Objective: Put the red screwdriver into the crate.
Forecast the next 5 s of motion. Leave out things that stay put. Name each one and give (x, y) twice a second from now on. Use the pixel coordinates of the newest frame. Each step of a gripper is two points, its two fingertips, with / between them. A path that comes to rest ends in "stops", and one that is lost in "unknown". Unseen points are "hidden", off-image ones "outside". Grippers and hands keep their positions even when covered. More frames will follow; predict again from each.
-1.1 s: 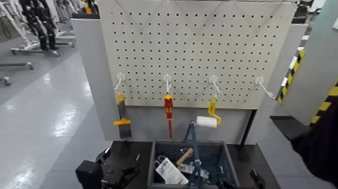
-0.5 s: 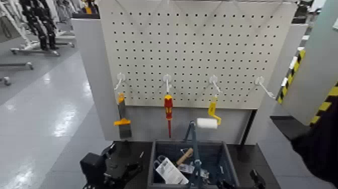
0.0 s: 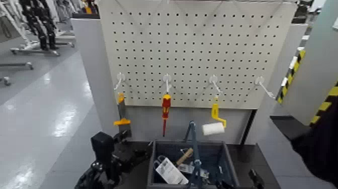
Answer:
red screwdriver: (166, 114) (166, 114) (167, 114) (167, 113) (167, 113) (167, 113) (167, 113) (167, 113) (167, 113) (167, 117) (164, 127)
left gripper: (128, 132)/(152, 143) (136, 122)/(158, 134) (143, 112)/(165, 125) (150, 106)/(170, 120) (157, 103)/(174, 117) (163, 101)/(177, 114) (164, 103)/(176, 111) (165, 104)/(176, 109) (165, 105)/(175, 108) (166, 109)/(176, 112) (163, 120)/(173, 122)

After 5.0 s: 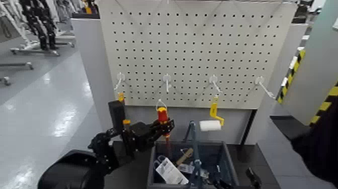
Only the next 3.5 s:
red screwdriver: (164, 127) (171, 143) (171, 152) (170, 162) (170, 169) stops
left gripper: (163, 120)/(173, 122) (168, 133)/(178, 135) (165, 135)/(177, 135) (162, 136)/(176, 136) (156, 138)/(172, 137) (139, 140)/(160, 141) (121, 141)/(147, 146) (111, 143)/(140, 149)

